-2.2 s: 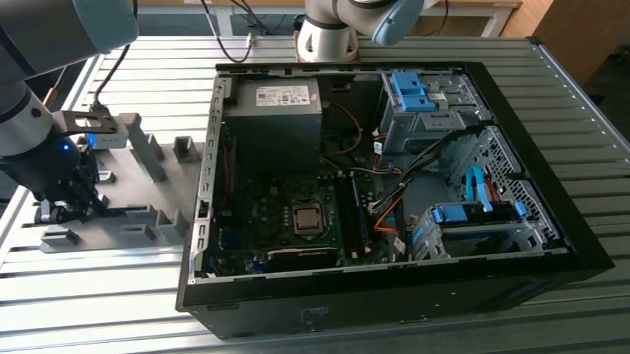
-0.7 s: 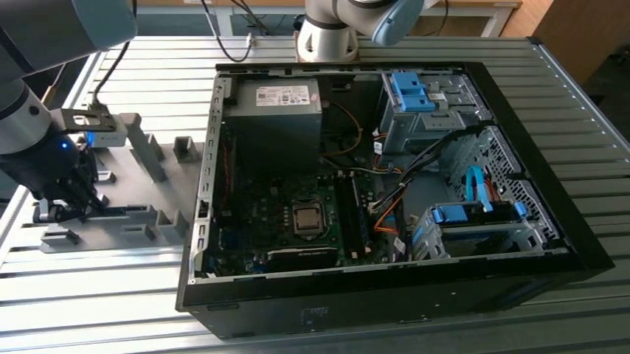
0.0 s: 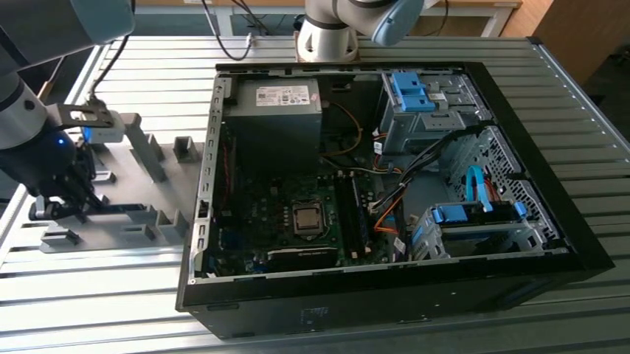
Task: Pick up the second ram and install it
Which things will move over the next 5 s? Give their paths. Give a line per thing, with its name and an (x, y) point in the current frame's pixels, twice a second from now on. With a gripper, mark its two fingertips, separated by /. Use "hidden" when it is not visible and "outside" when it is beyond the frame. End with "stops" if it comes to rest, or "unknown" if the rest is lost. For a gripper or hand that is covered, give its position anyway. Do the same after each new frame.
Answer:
green RAM stick: (100, 209) (99, 208) (98, 207) (96, 205) (95, 204) (93, 201) (91, 199) (90, 198) stops
gripper: (96, 216)/(95, 218) (94, 214)/(93, 217) (93, 213)/(92, 215) (91, 212)/(90, 214) (89, 210)/(88, 212) (87, 208)/(86, 210) (85, 206)/(84, 208) (83, 204)/(82, 207) stops

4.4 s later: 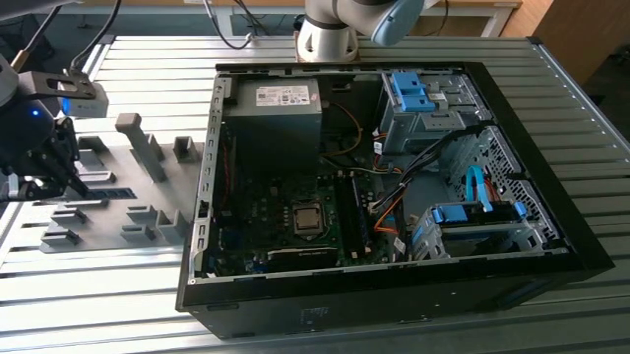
green RAM stick: (88, 195) (87, 194) (87, 194) (87, 194) (86, 193) (85, 192) (84, 191) (82, 190) (81, 188) (79, 186) (77, 183)
gripper: (80, 202)/(79, 204) (80, 201)/(79, 204) (79, 201)/(78, 203) (79, 201)/(78, 203) (78, 200)/(77, 203) (77, 199)/(76, 201) (76, 198)/(75, 200) (75, 197)/(74, 199) (73, 196)/(72, 198) (71, 194)/(70, 196) (69, 192)/(68, 194)

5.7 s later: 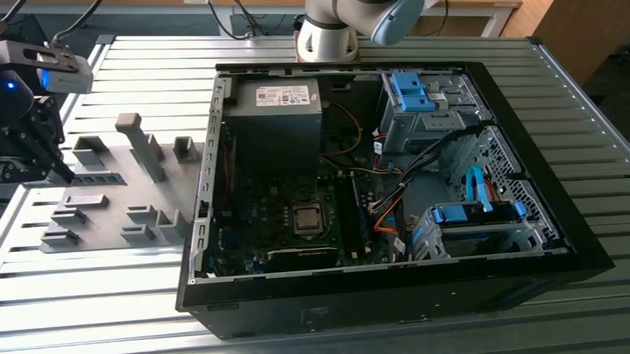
green RAM stick: (74, 180) (72, 178) (71, 177) (69, 176) (68, 174) (66, 173) (64, 171) (62, 170) (61, 169) stops
gripper: (66, 189)/(65, 191) (64, 187)/(63, 189) (62, 185)/(61, 188) (60, 184)/(59, 186) (59, 182)/(58, 185) (57, 181)/(56, 183) (56, 180)/(55, 182) (54, 178)/(53, 181) stops

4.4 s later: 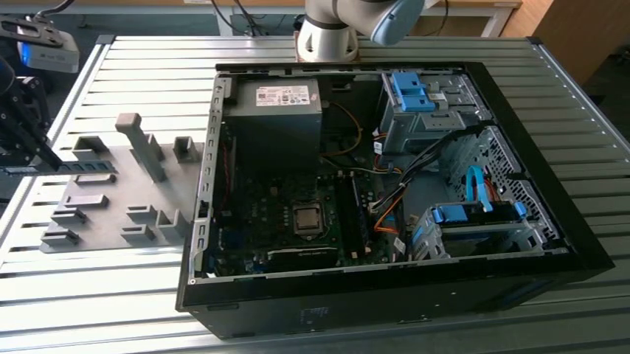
green RAM stick: (60, 168) (58, 166) (57, 165) (54, 162) (51, 158) (47, 154) (43, 150) (39, 146) (34, 141) (28, 136) (22, 131)
gripper: (52, 177)/(51, 179) (51, 175)/(50, 178) (50, 174)/(49, 177) (47, 172)/(46, 174) (44, 168)/(42, 171) (39, 164)/(38, 167) (34, 160)/(33, 162) (29, 155)/(28, 158) (25, 151)/(23, 154) (20, 147)/(18, 149) (15, 142)/(13, 145)

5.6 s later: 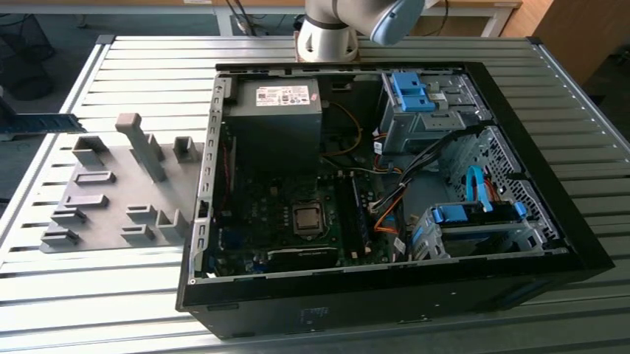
green RAM stick: (16, 124) (7, 114) (2, 106) (1, 102) (0, 98) (0, 94) (0, 94) (1, 94) (2, 94) (7, 94) (12, 94)
gripper: (7, 135)/(6, 138) outside outside outside outside outside outside outside outside outside (2, 107)/(0, 110)

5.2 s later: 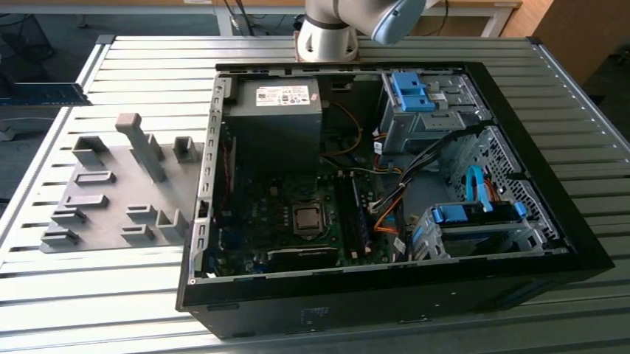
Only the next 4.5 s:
green RAM stick: (14, 94) (20, 94) (26, 94) (33, 94) (42, 94) (50, 94) (63, 93) (77, 93) (93, 93) (102, 93)
gripper: (4, 107)/(2, 110) (10, 107)/(8, 110) (16, 107)/(14, 109) (24, 106)/(22, 109) (33, 106)/(31, 109) (42, 106)/(41, 108) (53, 105)/(51, 108) (69, 105)/(67, 107) (87, 104)/(85, 107) (101, 103)/(100, 106)

